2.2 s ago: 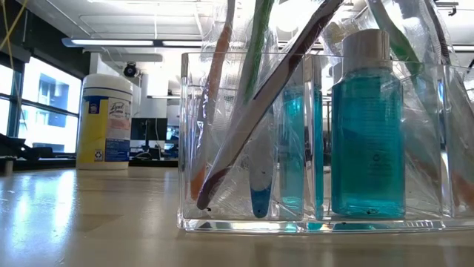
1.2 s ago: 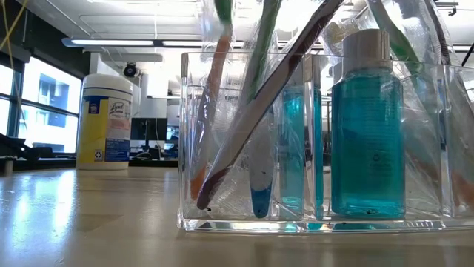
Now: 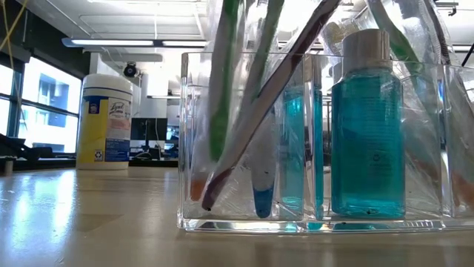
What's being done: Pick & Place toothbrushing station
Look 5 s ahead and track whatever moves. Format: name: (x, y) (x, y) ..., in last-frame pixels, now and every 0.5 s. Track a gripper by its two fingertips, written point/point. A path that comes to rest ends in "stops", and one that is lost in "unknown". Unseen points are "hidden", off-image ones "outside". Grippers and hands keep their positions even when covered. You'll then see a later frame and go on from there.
wrapped green and white toothbrush: (224, 70) (222, 83) (221, 93) (222, 93) (223, 93) (226, 93) (234, 95) stops
left gripper: outside outside (231, 35)/(252, 27) (230, 34)/(259, 19) (229, 33)/(267, 12) (228, 33)/(273, 6) outside outside outside outside outside
right gripper: outside outside outside outside outside outside outside outside outside (341, 73)/(366, 73) (317, 119)/(344, 119)

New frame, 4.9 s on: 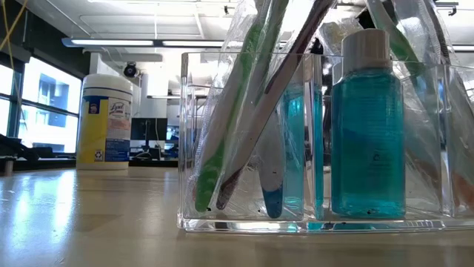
right gripper: (317, 111)/(344, 111) (315, 148)/(341, 148) (318, 162)/(337, 162) (324, 163)/(332, 163) (330, 130)/(337, 130) (377, 74)/(385, 74) (393, 33)/(400, 33) outside outside outside (400, 19)/(411, 22)

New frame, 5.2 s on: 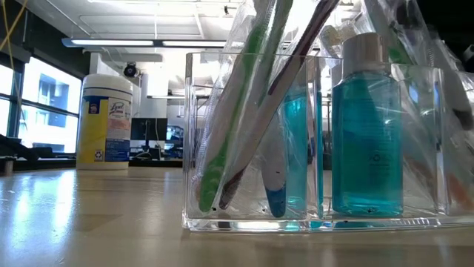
left gripper: outside outside outside outside outside outside outside (217, 87)/(233, 84) (214, 93)/(226, 91) (213, 93)/(222, 92) (220, 83)/(228, 81)
right gripper: (400, 19)/(411, 22) (402, 18)/(414, 24) (405, 17)/(417, 25) (412, 11)/(425, 24) outside outside outside outside outside outside outside

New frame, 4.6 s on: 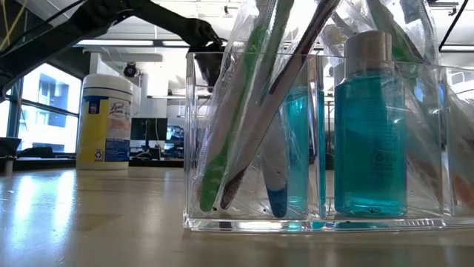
left gripper: (213, 93)/(221, 92) (222, 80)/(230, 79) (223, 56)/(230, 55) outside outside outside outside outside outside outside outside
right gripper: outside outside outside outside outside (292, 29)/(312, 47) (289, 35)/(311, 53) (284, 42)/(302, 53) (281, 46)/(295, 53) (281, 48)/(292, 55) (282, 51)/(293, 57)

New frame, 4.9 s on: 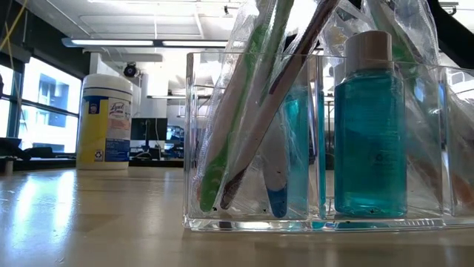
right gripper: (280, 50)/(290, 56) (289, 56)/(304, 59) (300, 58)/(311, 59) (299, 58)/(311, 59) (295, 55)/(310, 58) (288, 43)/(311, 51) outside outside outside outside outside

